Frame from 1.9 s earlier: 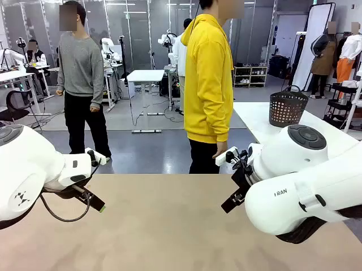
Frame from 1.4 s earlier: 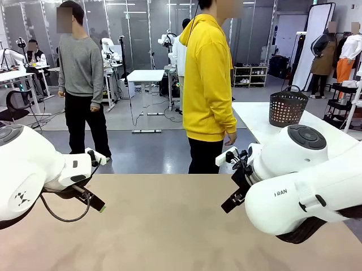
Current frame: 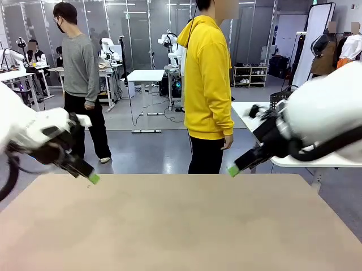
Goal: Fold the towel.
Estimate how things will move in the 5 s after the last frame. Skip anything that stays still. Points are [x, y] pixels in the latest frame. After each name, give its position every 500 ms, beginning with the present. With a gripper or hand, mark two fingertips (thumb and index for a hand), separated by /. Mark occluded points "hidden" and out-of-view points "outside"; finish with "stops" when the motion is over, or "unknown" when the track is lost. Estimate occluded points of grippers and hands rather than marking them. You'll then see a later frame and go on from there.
hand on the left: [231, 146]/[224, 149] [231, 146]/[224, 149] [232, 146]/[225, 149] [232, 146]/[225, 150] [233, 147]/[226, 150] [232, 150]/[226, 152] [235, 156]/[228, 160] [228, 162]/[221, 166] [225, 149]/[218, 152] [224, 143]/[218, 146] [184, 155]/[179, 159]
hand on the right: outside outside outside outside outside outside outside [272, 82]/[270, 89] [277, 95]/[272, 104] [277, 95]/[271, 103] [272, 96]/[263, 100]
robot's left gripper: [97, 183]/[81, 176] [30, 151]/[31, 159] outside outside outside stops
robot's right gripper: [248, 169]/[231, 175] [284, 155]/[281, 143] [358, 172]/[361, 152] outside outside stops

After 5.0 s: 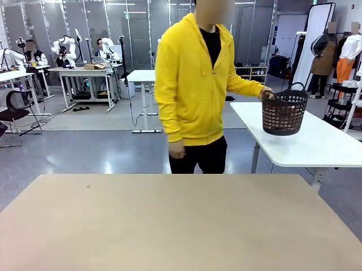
black perforated basket: [284, 112] [252, 128] [267, 162] [275, 170] stops
pink towel: [283, 117] [251, 133] [266, 166] [271, 174] [271, 174] [271, 173] [263, 116] [205, 160] [178, 194] [179, 199] [181, 183]
hand on the left: [184, 155]/[179, 159] [156, 158]/[152, 163] [185, 155]/[183, 162] [228, 120]/[228, 132] [274, 128]/[271, 135] [283, 148]/[279, 156] [250, 110]/[249, 120] [201, 137]/[193, 144] [178, 162]/[169, 169] [170, 168]/[164, 178] [188, 135]/[191, 142]
hand on the right: [272, 96]/[263, 100] [261, 111]/[256, 112] [279, 141]/[284, 142] [286, 150]/[294, 148] [289, 150]/[294, 148] [290, 150]/[294, 148] [293, 150]/[295, 148] [294, 150]/[295, 148] [291, 137]/[297, 138] [284, 115]/[300, 120] [226, 122]/[230, 134]

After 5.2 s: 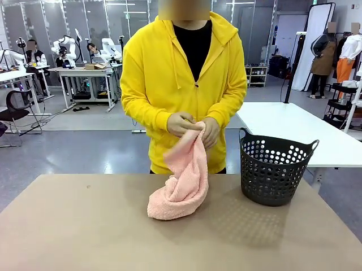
pink towel: [182, 177] [180, 171] [176, 164] [173, 164] [169, 163] [170, 162] [174, 160] [177, 159] stops
hand on the left: [196, 121]/[202, 128] [159, 131]/[157, 136] [128, 142]/[130, 148] [114, 135]/[117, 141] [100, 127]/[103, 134] [95, 122]/[100, 130] [98, 118]/[104, 126] [102, 117]/[107, 124] [103, 116]/[108, 122] [102, 113]/[107, 119] [104, 113]/[108, 119]
hand on the right: [202, 125]/[203, 139] [205, 130]/[202, 138] [210, 116]/[203, 124] [224, 118]/[216, 126] [238, 120]/[230, 128] [245, 120]/[239, 127] [249, 119]/[244, 125] [253, 118]/[248, 124] [254, 116]/[249, 122] [255, 114]/[250, 120] [256, 114]/[251, 120]
robot's right gripper: outside outside outside outside outside outside outside outside [341, 91]/[349, 111] [341, 91]/[350, 110] [333, 88]/[343, 108]

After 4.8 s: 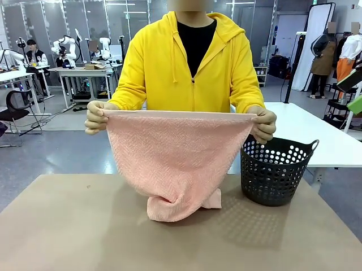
robot's left gripper: outside [1, 89]/[20, 66] [59, 89]/[75, 68] [98, 98]/[109, 77] [107, 110]/[116, 90] [112, 125]/[121, 107] [119, 135]/[124, 124] [121, 134]/[124, 129] [123, 133]/[123, 132] stops
robot's right gripper: [342, 91]/[351, 110] [302, 75]/[315, 95] [268, 69]/[277, 86] [256, 79]/[263, 96] [239, 96]/[243, 115] [233, 113]/[236, 131] [230, 127]/[232, 139] [228, 134]/[229, 139] [227, 138]/[227, 139] stops

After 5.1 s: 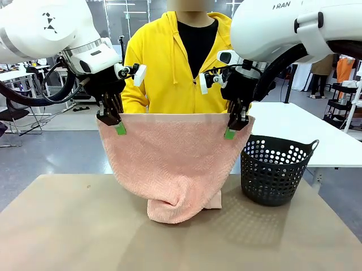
hand on the left: outside outside outside outside outside outside outside [123, 109]/[127, 114] [134, 102]/[130, 108] [102, 108]/[103, 115] [103, 113]/[106, 122]
hand on the right: outside outside outside outside outside [195, 106]/[192, 111] [196, 94]/[193, 100] [205, 93]/[201, 98] [229, 102]/[226, 108] [251, 112]/[250, 120] [249, 114]/[248, 121]

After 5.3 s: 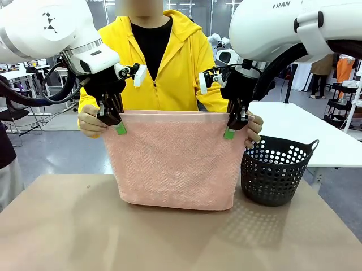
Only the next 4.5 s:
pink towel: [176, 158] [176, 158] [176, 156] [176, 155] [175, 151] [174, 150] [171, 151] [169, 152] stops
hand on the left: [104, 116]/[107, 125] [104, 115]/[107, 124] [103, 110]/[107, 119] [103, 109]/[107, 118] [101, 103]/[105, 111] [101, 99]/[105, 107] [97, 99]/[102, 107] [94, 100]/[100, 107] stops
hand on the right: [248, 115]/[247, 122] [248, 112]/[245, 118] [251, 106]/[247, 112] [252, 108]/[248, 115] [251, 103]/[246, 110] [249, 102]/[243, 108] [247, 102]/[242, 108] [245, 102]/[241, 109] [243, 101]/[239, 108] [240, 100]/[238, 107]
robot's left gripper: [124, 133]/[124, 133] [124, 133]/[124, 133] [119, 137]/[126, 122] [118, 126]/[125, 108] [114, 112]/[120, 91] [117, 111]/[124, 92] [121, 120]/[127, 105] [124, 125]/[129, 115] [125, 123]/[126, 121] [124, 123]/[124, 122]
robot's right gripper: [227, 138]/[227, 138] [227, 137]/[227, 138] [227, 128]/[229, 141] [234, 110]/[238, 128] [238, 92]/[242, 112] [232, 93]/[237, 112] [225, 103]/[229, 121] [221, 114]/[224, 126] [221, 121]/[222, 124] [221, 122]/[221, 123]

